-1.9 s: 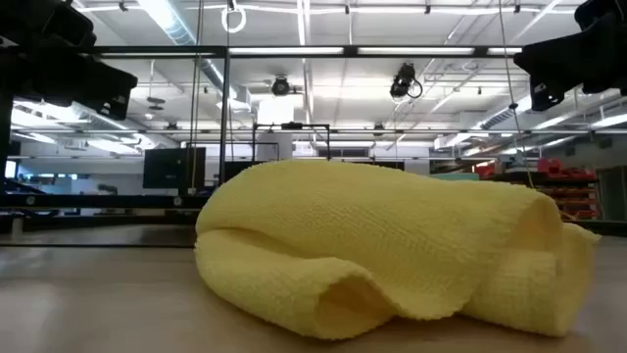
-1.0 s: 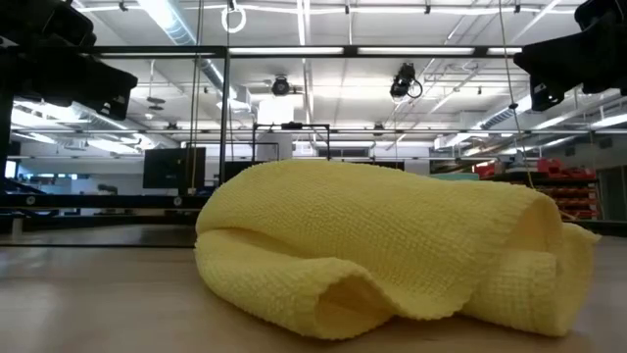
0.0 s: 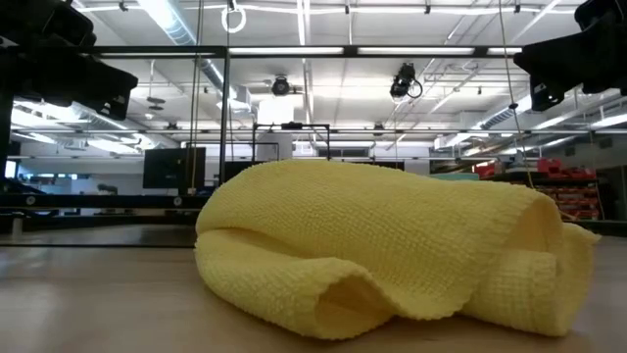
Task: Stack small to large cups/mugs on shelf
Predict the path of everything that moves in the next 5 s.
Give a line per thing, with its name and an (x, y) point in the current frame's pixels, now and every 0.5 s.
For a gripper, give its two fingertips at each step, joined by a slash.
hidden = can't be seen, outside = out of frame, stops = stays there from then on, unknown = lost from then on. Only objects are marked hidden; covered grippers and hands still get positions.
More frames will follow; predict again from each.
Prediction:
robot's left gripper: (134, 84)/(130, 82) (136, 76)/(132, 73) (138, 19)/(135, 16) outside outside outside outside (139, 0)/outside (141, 9)/(138, 5) (142, 18)/(139, 14) (142, 20)/(139, 17)
robot's right gripper: (521, 55)/(513, 61) (521, 55)/(513, 61) (522, 8)/(514, 18) outside outside (494, 6)/(496, 13) (497, 52)/(506, 55) (462, 125)/(471, 126) (457, 170)/(465, 170) (457, 186)/(464, 184) (459, 191)/(461, 190)

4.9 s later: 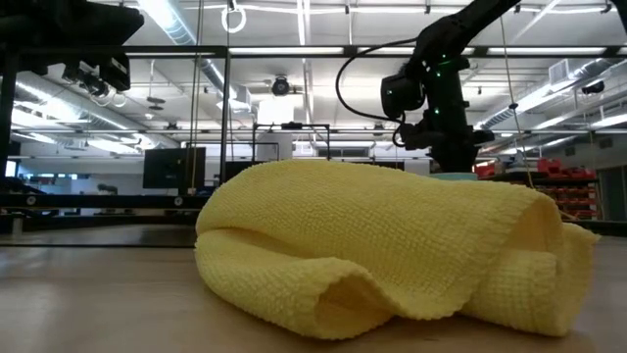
pale teal cup: (454, 199) (447, 198) (378, 133) (351, 156) (330, 174) hidden hidden hidden hidden hidden hidden
robot's left gripper: (143, 20)/(139, 16) (142, 20)/(139, 17) (142, 19)/(140, 18) (141, 21)/(141, 20) (142, 27)/(141, 26) (146, 37)/(146, 36) (152, 44)/(149, 41) (156, 44)/(153, 41) outside outside outside
robot's right gripper: (457, 191)/(462, 190) (456, 185)/(457, 185) (383, 125)/(383, 125) (352, 157)/(352, 157) (326, 169)/(326, 169) (326, 179)/(326, 179) (320, 180)/(318, 180) (321, 157)/(319, 157) (328, 45)/(330, 49) outside (399, 17)/(397, 25)

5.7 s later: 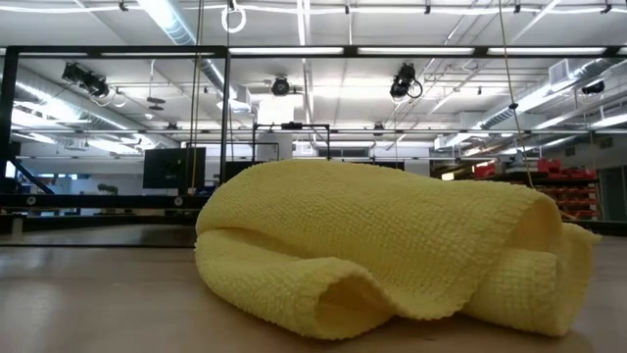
clear glass mug: hidden hidden hidden hidden hidden hidden (328, 15) (339, 112) (339, 173) hidden hidden
robot's left gripper: outside outside outside outside outside outside (304, 4)/(304, 4) (329, 115)/(329, 115) (328, 159)/(328, 158) (325, 180)/(326, 180) (324, 179)/(327, 177)
robot's right gripper: outside outside outside outside outside outside/(481, 9) (487, 20)/(487, 26) (470, 67)/(472, 68) (546, 83)/(548, 88) (565, 110)/(566, 115) (564, 111)/(566, 115)

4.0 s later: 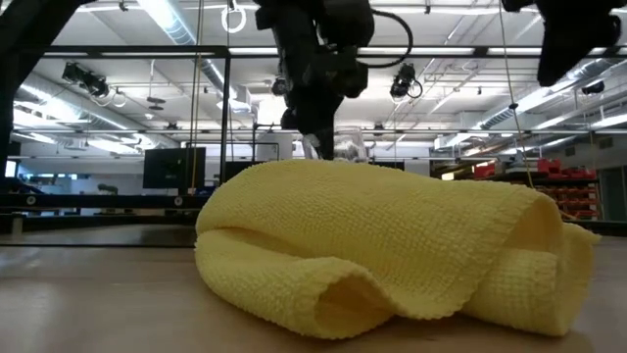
robot's left gripper: (328, 159)/(328, 158) (325, 180)/(326, 180) (324, 179)/(327, 177) (320, 178)/(325, 175) (303, 96)/(308, 86) (246, 40)/(247, 33) (168, 57)/(171, 54) (144, 71)/(146, 69) stops
robot's right gripper: (546, 83)/(548, 88) (565, 110)/(566, 115) (564, 111)/(566, 115) (561, 110)/(562, 115) (543, 96)/(546, 103) (435, 57)/(441, 67) (388, 80)/(394, 88) (363, 130)/(366, 133) (364, 125)/(372, 130) (357, 123)/(367, 127) (365, 160)/(375, 164)

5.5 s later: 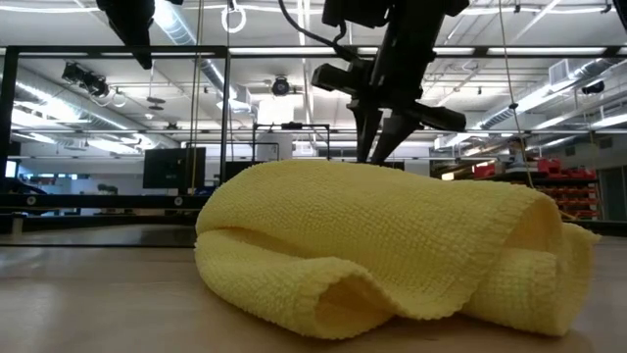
clear glass mug: hidden hidden hidden hidden (328, 118) (320, 62) (306, 81) (265, 101) (240, 122) (223, 129) (219, 147)
robot's left gripper: (148, 69)/(148, 67) (148, 69)/(149, 67) (148, 69)/(149, 67) (148, 69)/(149, 67) (144, 70)/(143, 68) (135, 66)/(134, 65) (126, 51)/(126, 50) (124, 50)/(125, 49) (118, 51)/(119, 49) stops
robot's right gripper: (362, 170)/(373, 174) (368, 181)/(379, 184) (366, 188)/(374, 189) (362, 189)/(362, 189) (352, 124)/(353, 124) (319, 66)/(319, 66) (305, 79)/(305, 79) (254, 94)/(254, 94) (234, 114)/(234, 114) (220, 118)/(220, 118) (215, 139)/(215, 139)

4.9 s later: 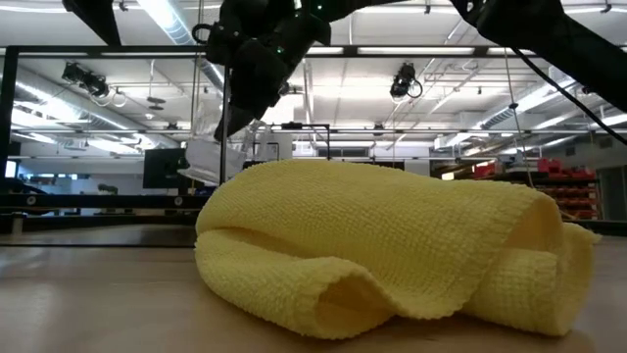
clear glass mug: (219, 144) (218, 158) (215, 162) (221, 166) (221, 166) (221, 166) (221, 166) (221, 166) (219, 166) (212, 166) (206, 166)
robot's left gripper: (118, 51)/(118, 50) (118, 50)/(119, 50) (118, 50)/(119, 50) (118, 50)/(119, 50) (126, 47)/(127, 44) (175, 88)/(177, 85) (197, 100)/(200, 94) (208, 109)/(212, 99) (215, 128)/(220, 121) (214, 140)/(219, 134) (201, 166)/(205, 161)
robot's right gripper: (217, 135)/(217, 135) (217, 148)/(217, 148) (214, 146)/(214, 147) (216, 147)/(217, 148) (225, 109)/(226, 111) (318, 17)/(321, 21) outside (480, 88)/(482, 90) (465, 137)/(469, 139) (460, 135)/(463, 137) (459, 134)/(462, 136)

